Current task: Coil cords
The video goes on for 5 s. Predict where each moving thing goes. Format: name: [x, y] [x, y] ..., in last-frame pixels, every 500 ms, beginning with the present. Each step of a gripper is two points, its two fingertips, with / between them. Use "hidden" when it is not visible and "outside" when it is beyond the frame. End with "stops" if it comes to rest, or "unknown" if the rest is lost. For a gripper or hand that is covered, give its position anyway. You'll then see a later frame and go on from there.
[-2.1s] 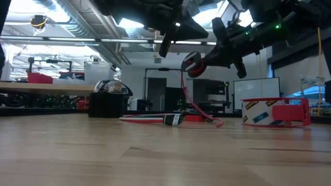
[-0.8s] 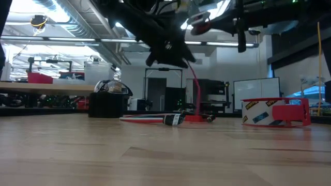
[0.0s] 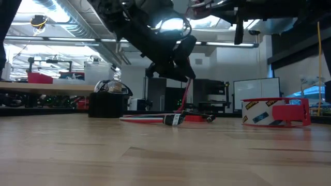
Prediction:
spool of red wire: [199, 9] [199, 9] [198, 24] [198, 40] [198, 54] [198, 59] [198, 67] [199, 71] [196, 67] [193, 61] [189, 52]
robot's left gripper: [187, 80]/[194, 77] [191, 82]/[196, 80] [195, 81]/[195, 80] [206, 78]/[206, 78] [218, 57]/[218, 57] [226, 27]/[226, 27] [219, 33]/[219, 33] [201, 32]/[201, 32] [187, 59]/[187, 59] [174, 58]/[174, 58] [169, 65]/[169, 65]
robot's right gripper: [207, 11]/[207, 12] [207, 11]/[207, 11] [208, 16]/[208, 16] [207, 39]/[207, 39] [204, 49]/[204, 50] [203, 59]/[204, 59] [203, 66]/[203, 66] [204, 70]/[204, 70] [201, 64]/[201, 64] [200, 62]/[200, 63] [197, 52]/[197, 53]

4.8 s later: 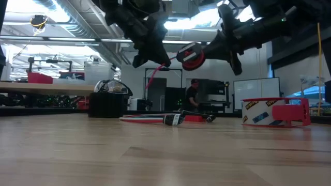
spool of red wire: [191, 57] [188, 46] [188, 41] [188, 36] [190, 34] [193, 32] [193, 33] [191, 38] [186, 46] [186, 46] [187, 57]
robot's left gripper: [169, 65]/[169, 65] [170, 64]/[170, 64] [176, 63]/[177, 61] [176, 63]/[177, 62] [176, 63]/[177, 61] [177, 63]/[177, 62] [184, 55]/[184, 55] [201, 40]/[201, 40] [202, 45]/[202, 45] [206, 48]/[206, 48] [206, 45]/[206, 45]
robot's right gripper: [198, 56]/[198, 57] [196, 46]/[196, 47] [195, 41]/[196, 41] [196, 37]/[197, 37] [199, 33]/[199, 33] [202, 34]/[202, 34] [204, 35]/[204, 35] [199, 39]/[199, 39] [194, 48]/[194, 48] [193, 46]/[193, 47] [194, 57]/[195, 58]

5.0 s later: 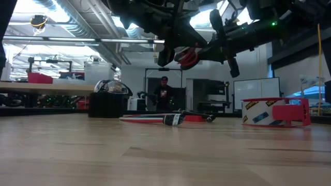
spool of red wire: [187, 57] [188, 62] [187, 61] [190, 55] [194, 50] [197, 44] [201, 40] [198, 43] [193, 47] [189, 48] [189, 49]
robot's left gripper: [205, 45]/[205, 45] [191, 56]/[191, 56] [188, 60]/[188, 60] [177, 73]/[177, 73] [163, 80]/[163, 80] [161, 78]/[161, 78] [186, 60]/[186, 60] [201, 49]/[201, 49] [214, 26]/[214, 26] [212, 17]/[212, 17] [208, 22]/[208, 22]
robot's right gripper: [195, 58]/[195, 58] [195, 63]/[196, 63] [195, 61]/[195, 62] [192, 52]/[192, 53] [197, 47]/[197, 48] [206, 43]/[206, 44] [210, 40]/[210, 40] [207, 43]/[207, 43] [201, 48]/[201, 48] [196, 47]/[196, 48] [195, 52]/[196, 52]

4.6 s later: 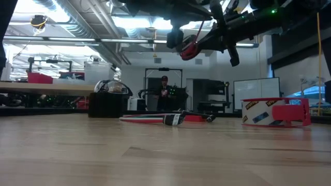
spool of red wire: [189, 48] [189, 49] [188, 51] [189, 49] [190, 39] [192, 32] [192, 26] [195, 20] [197, 15] [194, 18] [191, 27]
robot's left gripper: [211, 17]/[211, 17] [208, 24]/[208, 24] [203, 29]/[203, 29] [189, 33]/[189, 33] [173, 34]/[173, 34] [173, 33]/[173, 32] [173, 34]/[174, 30] [164, 41]/[165, 39] [165, 29]/[164, 25] outside [205, 11]/[205, 9]
robot's right gripper: [195, 47]/[196, 48] [195, 52]/[196, 52] [193, 50]/[194, 50] [194, 47]/[195, 48] [195, 43]/[195, 43] [198, 32]/[198, 32] [197, 26]/[197, 26] [197, 24]/[197, 25] [201, 16]/[201, 17] [199, 21]/[199, 21] [197, 29]/[197, 30]

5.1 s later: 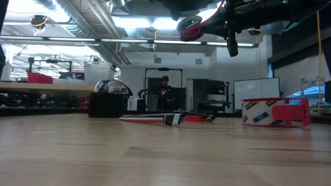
spool of red wire: [191, 28] [189, 27] [187, 25] [187, 24] [187, 23] [186, 24] [186, 24] [187, 23] [188, 23] [191, 18] [193, 8]
robot's left gripper: [207, 6]/[207, 4] [211, 3]/outside [213, 9]/[217, 4] [214, 10]/[216, 8] [215, 7]/[215, 7] [215, 6]/[215, 6] [198, 14]/[198, 14] [192, 20]/[192, 20] [181, 19]/[181, 19] [176, 26]/[176, 26] [175, 27]/[176, 26]
robot's right gripper: [197, 30]/[197, 31] [197, 31]/[197, 32] [196, 24]/[196, 24] [195, 24]/[195, 25] [194, 23]/[194, 24] [193, 22]/[194, 22] [194, 23]/[195, 24] [195, 23]/[195, 24] [195, 23]/[195, 24] [199, 17]/[199, 18] [200, 9]/[200, 9]

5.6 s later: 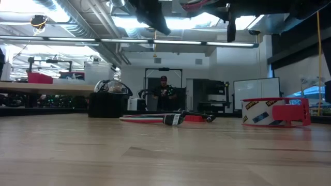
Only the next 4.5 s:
spool of red wire: [193, 5] [194, 26] [195, 39] [195, 38] [194, 34] [193, 30] [192, 27] [192, 26] [195, 27] [200, 28]
robot's left gripper: [169, 34]/[169, 34] [183, 13]/[183, 12] [211, 22]/[212, 21] [211, 19]/[214, 16] [211, 15]/[217, 10] [213, 13]/[218, 8] [214, 11]/[215, 10] [215, 10]/[215, 10] [208, 13]/[208, 13] [197, 17]/[197, 17]
robot's right gripper: [199, 9]/[199, 9] [201, 37]/[201, 37] [200, 39]/[200, 39] [200, 39]/[200, 40] [199, 35]/[199, 35] [198, 30]/[198, 30] [198, 27]/[198, 27] [198, 27]/[198, 28] [197, 27]/[198, 27] [205, 28]/[205, 29]

